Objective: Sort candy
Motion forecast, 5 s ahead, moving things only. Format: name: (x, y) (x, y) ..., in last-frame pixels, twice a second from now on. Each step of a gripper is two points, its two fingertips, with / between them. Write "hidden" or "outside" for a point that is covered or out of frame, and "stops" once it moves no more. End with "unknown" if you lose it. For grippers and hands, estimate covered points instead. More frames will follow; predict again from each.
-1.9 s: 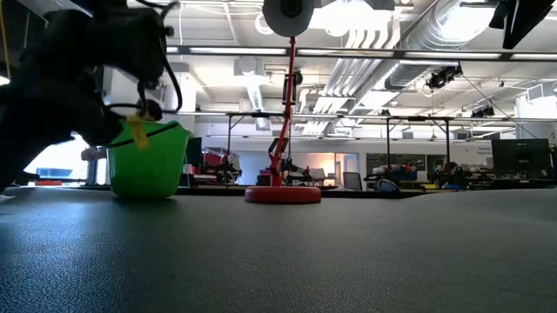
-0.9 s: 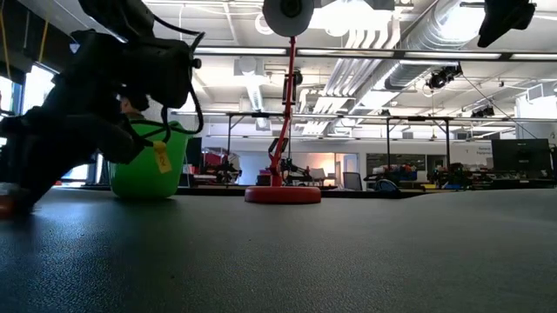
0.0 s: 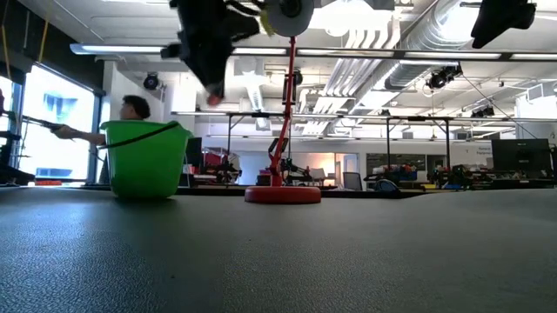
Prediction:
small red wrapped candy: (213, 100) (179, 78) (152, 68) (149, 76) hidden hidden hidden hidden hidden hidden hidden
left gripper: (213, 98)/(220, 100) (181, 77)/(186, 78) (155, 68)/(160, 69) (151, 76)/(156, 77) (151, 80)/(157, 81) (163, 67)/(169, 65) (181, 51)/(186, 47) (193, 61)/(197, 53) (201, 64)/(205, 55) (204, 58)/(206, 49) (204, 48)/(205, 38)
right gripper: (472, 38)/(475, 49) (450, 42)/(457, 51) (428, 45)/(437, 53) (423, 50)/(433, 57) (422, 52)/(433, 59) (411, 58)/(420, 66) (394, 70)/(401, 80) (388, 82)/(391, 94) (386, 85)/(386, 100) (390, 85)/(390, 99) (391, 109)/(393, 123)

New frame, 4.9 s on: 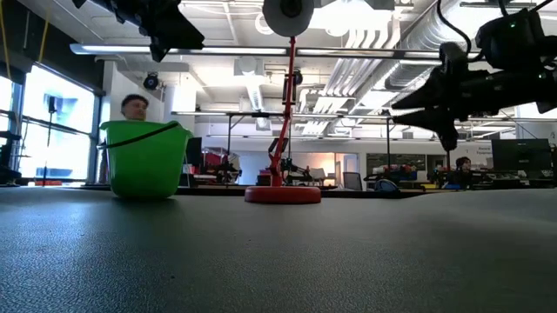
left gripper: (204, 48)/(205, 38) (204, 46)/(205, 37) (204, 45)/(205, 35) (204, 43)/(205, 32) (204, 39)/(205, 29) (204, 39)/(205, 29) (204, 39)/(205, 29) (204, 39)/(205, 29) (211, 32)/(211, 21) (228, 16)/(228, 3) (270, 30)/(271, 18)
right gripper: (391, 106)/(392, 120) (394, 119)/(397, 133) (397, 133)/(402, 145) (405, 146)/(411, 158) (420, 158)/(426, 170) (415, 116)/(418, 130) (419, 94)/(419, 109) (420, 89)/(420, 103) stops

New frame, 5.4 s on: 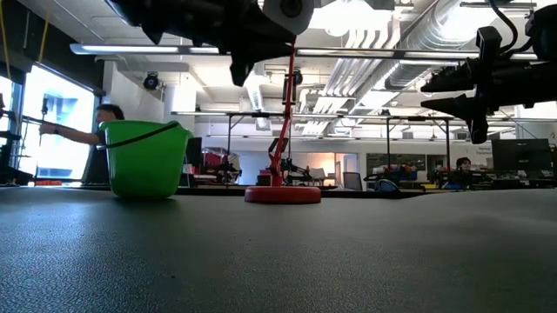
left gripper: (294, 50)/(296, 37) (298, 51)/(299, 38) (285, 57)/(286, 44) (272, 62)/(272, 49) (254, 59)/(253, 47) (221, 53)/(218, 42) (194, 65)/(190, 54) (170, 76)/(165, 64) (157, 63)/(152, 51) (148, 72)/(143, 61) (148, 77)/(143, 65)

